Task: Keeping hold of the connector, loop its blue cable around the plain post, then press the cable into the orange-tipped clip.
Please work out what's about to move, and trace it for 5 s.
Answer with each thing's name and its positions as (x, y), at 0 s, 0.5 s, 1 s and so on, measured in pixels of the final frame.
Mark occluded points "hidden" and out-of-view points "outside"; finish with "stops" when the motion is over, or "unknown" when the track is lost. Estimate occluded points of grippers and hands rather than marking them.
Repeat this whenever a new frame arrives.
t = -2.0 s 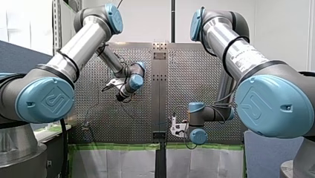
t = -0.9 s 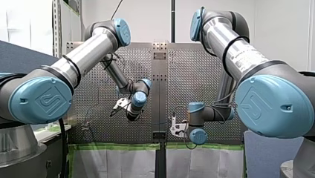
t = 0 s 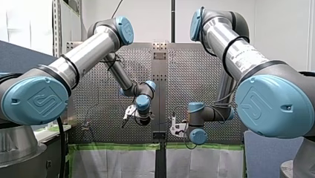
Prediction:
robot's left gripper: (147, 123) (156, 122) (155, 125) (156, 124) (156, 122) (159, 120) (159, 120) (159, 120) (160, 121) (159, 122) (158, 123)

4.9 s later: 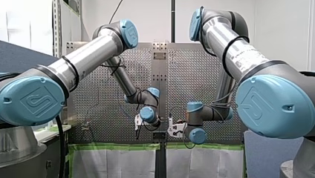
robot's right gripper: (181, 125) (184, 125) (186, 125) (190, 124) (192, 130) (194, 128) (195, 127) stops

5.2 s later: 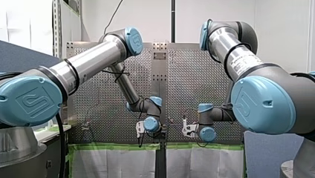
robot's left gripper: (159, 127) (158, 121) (158, 125) (158, 130) (162, 125) (161, 125) (160, 125) (159, 125) (159, 125) (157, 125) (152, 124)
robot's right gripper: (197, 127) (197, 127) (196, 128) (196, 128) (195, 128) (195, 128) (194, 129) (191, 130) (187, 131) stops

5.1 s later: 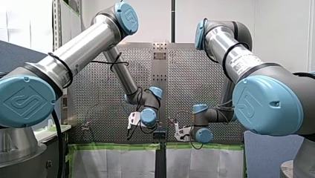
robot's left gripper: (152, 124) (161, 120) (162, 121) (161, 121) (159, 126) (155, 126) (156, 122) (155, 122) (157, 115) (149, 115) (150, 117)
robot's right gripper: (187, 131) (187, 131) (187, 130) (187, 130) (187, 132) (185, 134) (181, 135) stops

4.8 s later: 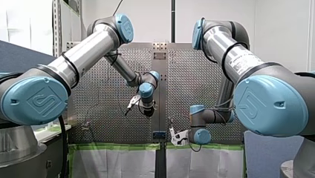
blue cable with connector: (132, 116) (132, 116) (132, 116) (132, 116) (132, 117) (131, 118) (131, 121) (130, 124) (130, 126) stops
robot's left gripper: (150, 115) (153, 123) (151, 126) (151, 126) (154, 130) (155, 133) (156, 140) (154, 150) (151, 153) (150, 157) (150, 157)

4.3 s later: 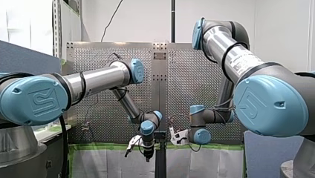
blue cable with connector: (129, 127) (129, 127) (129, 127) (129, 126) (129, 124) (130, 124) (131, 123) (131, 122) (132, 122) stops
robot's left gripper: (150, 157) (150, 157) (151, 157) (147, 152) (147, 140) (150, 130) (153, 133) (153, 138) (155, 132) (157, 126) (159, 121)
robot's right gripper: (181, 135) (181, 134) (181, 135) (182, 135) (187, 135) (191, 135) (194, 131) (196, 128) (197, 126) (201, 125) (204, 124)

